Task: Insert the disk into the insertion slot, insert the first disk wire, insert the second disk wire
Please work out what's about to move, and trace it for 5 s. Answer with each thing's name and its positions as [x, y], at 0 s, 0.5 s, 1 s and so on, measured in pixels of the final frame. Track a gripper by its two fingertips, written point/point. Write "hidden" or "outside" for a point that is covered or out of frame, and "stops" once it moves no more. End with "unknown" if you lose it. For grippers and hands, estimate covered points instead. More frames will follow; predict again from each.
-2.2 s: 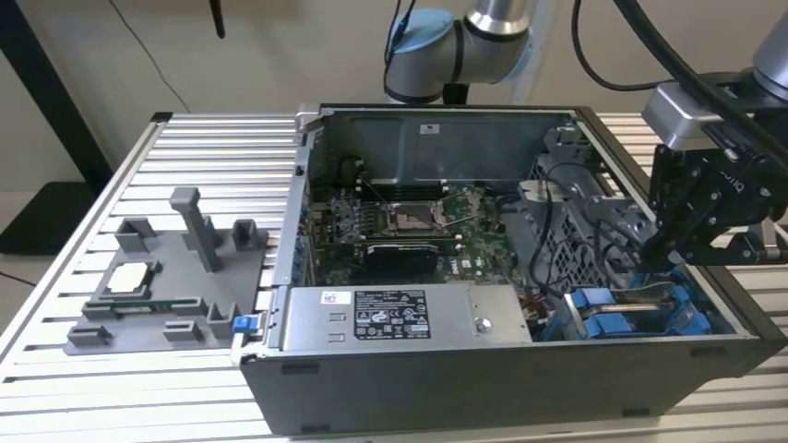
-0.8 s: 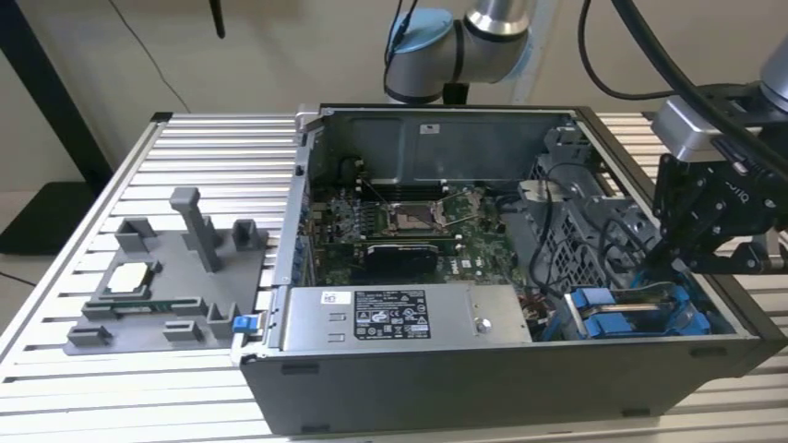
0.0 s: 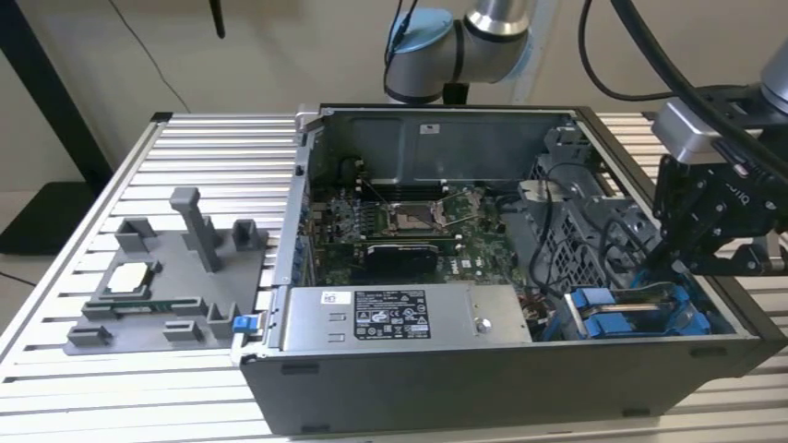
gripper: [660, 270]/[660, 270] [661, 273]/[661, 273] [659, 276]/[659, 276] [656, 278]/[656, 278] [657, 279]/[657, 279] [658, 281]/[658, 281] [658, 282]/[658, 282] stops

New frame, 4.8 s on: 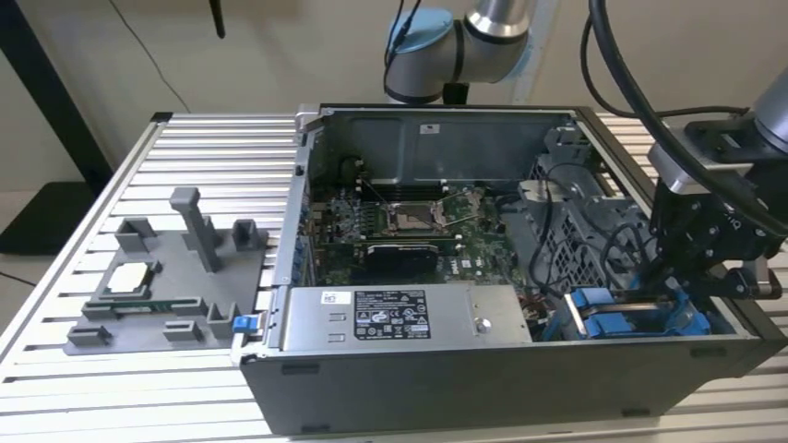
gripper: [654, 284]/[654, 284] [652, 287]/[652, 287] [643, 240]/[687, 316] [647, 233]/[693, 310] [651, 227]/[699, 304] [652, 222]/[700, 298] [650, 215]/[698, 290] [650, 209]/[698, 282] [657, 207]/[705, 279] [667, 206]/[716, 278] [672, 206]/[723, 278]

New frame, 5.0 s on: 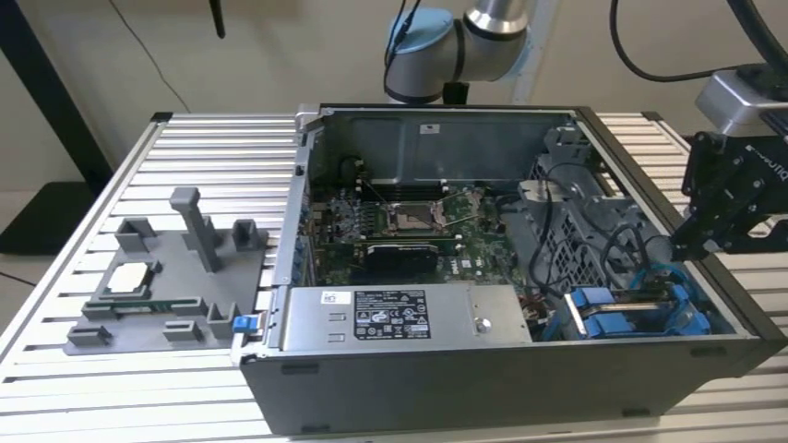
gripper: [672, 206]/[723, 278] [673, 206]/[723, 278] [673, 206]/[723, 278] [672, 206]/[722, 279] [672, 207]/[721, 279] [687, 247]/[687, 247] [689, 242]/[689, 242] [688, 240]/[688, 240] [687, 240]/[687, 240] [677, 237]/[677, 237] [664, 234]/[664, 234]

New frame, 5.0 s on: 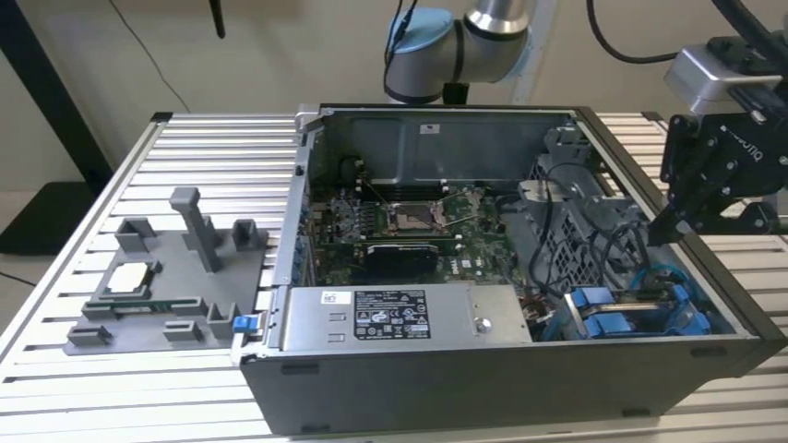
gripper: [664, 234]/[664, 234] [649, 233]/[649, 233] [645, 240]/[645, 240] [647, 255]/[647, 255] [646, 264]/[646, 264] [648, 268]/[648, 268] [648, 275]/[648, 275] [647, 280]/[647, 280] stops

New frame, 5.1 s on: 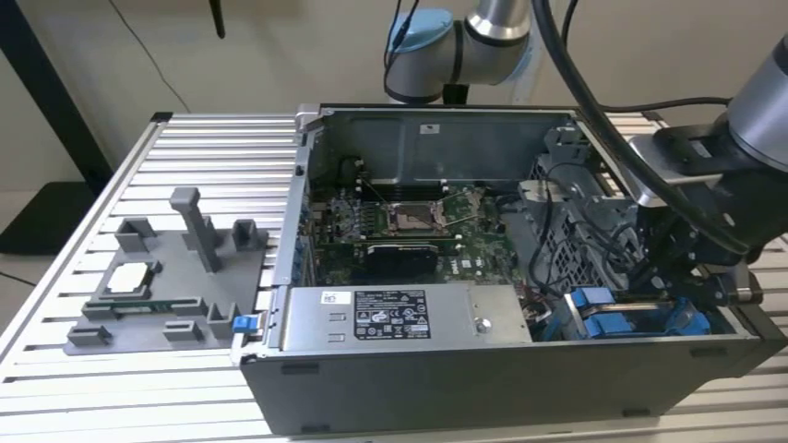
gripper: [644, 282]/[644, 282] [643, 282]/[643, 282] [642, 282]/[642, 282] [643, 282]/[643, 282] [643, 282]/[643, 282] [642, 283]/[642, 283] [641, 285]/[641, 285] [630, 238]/[672, 318] [638, 225]/[683, 306] [646, 213]/[694, 294] [653, 202]/[703, 284]

